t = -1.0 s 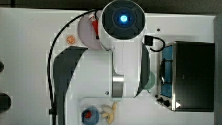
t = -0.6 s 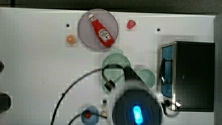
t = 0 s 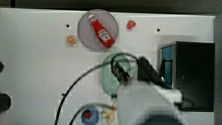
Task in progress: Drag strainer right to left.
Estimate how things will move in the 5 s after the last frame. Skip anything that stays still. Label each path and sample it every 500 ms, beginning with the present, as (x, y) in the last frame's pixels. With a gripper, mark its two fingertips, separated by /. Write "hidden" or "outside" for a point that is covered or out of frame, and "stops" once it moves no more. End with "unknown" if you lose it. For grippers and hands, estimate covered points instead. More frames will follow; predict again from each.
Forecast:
green oval strainer: (116, 74) (116, 74) (116, 74) (116, 74) (115, 74) (114, 74) (100, 75) (88, 75) (78, 74) (67, 75) (59, 73)
gripper: (135, 92)/(119, 71) (123, 84)/(115, 69) (116, 77)/(112, 62) (110, 79)/(108, 65) (108, 83)/(107, 70) (105, 80)/(103, 67) (88, 82)/(87, 68) (76, 83)/(76, 69) (69, 81)/(69, 68) (61, 80)/(60, 66) (51, 80)/(51, 66)

